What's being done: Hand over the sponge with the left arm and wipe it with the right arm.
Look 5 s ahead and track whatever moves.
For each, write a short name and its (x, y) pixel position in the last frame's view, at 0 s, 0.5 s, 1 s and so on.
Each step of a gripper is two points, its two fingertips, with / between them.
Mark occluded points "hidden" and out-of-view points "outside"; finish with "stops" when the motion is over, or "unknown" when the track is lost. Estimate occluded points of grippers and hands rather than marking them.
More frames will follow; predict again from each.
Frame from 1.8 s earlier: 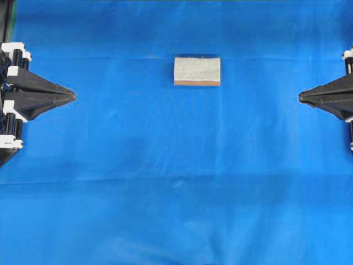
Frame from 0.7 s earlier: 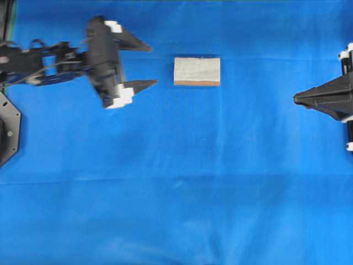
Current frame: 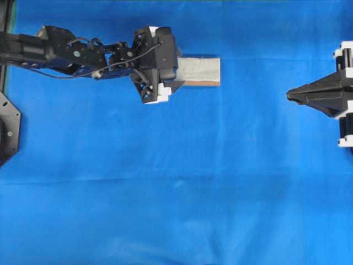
grey and orange sponge: (197, 71) (197, 72) (197, 71) (194, 88) (192, 125) (193, 140) (194, 138) (193, 136) (191, 136) (189, 137) (191, 140)
robot's left gripper: (182, 51)/(186, 87) (188, 55)/(191, 89) (185, 62)/(187, 80) (184, 76)/(185, 95) (177, 128)/(178, 148) (179, 131)/(180, 152) (180, 128)/(180, 148) (180, 126)/(180, 146) (180, 127)/(180, 145) (180, 129)/(180, 145) (161, 113)/(161, 150)
robot's right gripper: (292, 102)/(292, 89) (290, 102)/(290, 89) (290, 102)/(289, 89) (286, 104)/(285, 91) (275, 105)/(275, 93) (257, 114)/(257, 102) (225, 149)/(222, 107) (200, 155)/(199, 115) (194, 155)/(194, 117) (196, 145)/(196, 127) (202, 149)/(202, 132)

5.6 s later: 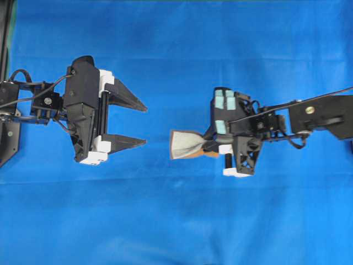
grey and orange sponge: (194, 145) (189, 146) (186, 136) (186, 112) (187, 140) (190, 139) (194, 113) (193, 117) (191, 149) (191, 133) (191, 119)
robot's right gripper: (202, 152)/(202, 135) (194, 155)/(194, 139) (195, 135)/(196, 120) (196, 111)/(198, 96) (198, 157)/(199, 142) (200, 159)/(201, 144) (208, 103)/(209, 88) (202, 122)/(203, 106) (202, 173)/(202, 157) (200, 135)/(202, 120) (201, 127)/(202, 112)

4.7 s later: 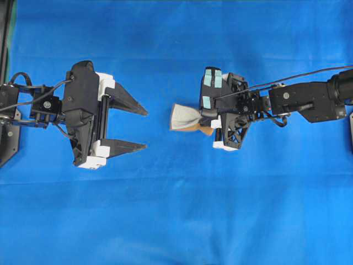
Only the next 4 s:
robot's left gripper: (147, 112)/(144, 150) (147, 112)/(144, 150) (147, 112)/(144, 150) (147, 112)/(144, 150) (147, 112)/(144, 150) (141, 105)/(139, 144) (84, 87)/(79, 129) (42, 84)/(37, 125) (40, 86)/(36, 126)
robot's right gripper: (201, 125)/(202, 110) (201, 127)/(202, 112) (200, 137)/(203, 103) (200, 128)/(204, 93) (205, 125)/(209, 85) (213, 122)/(217, 81) (280, 110)/(284, 64) (325, 114)/(328, 71) (324, 117)/(327, 75)

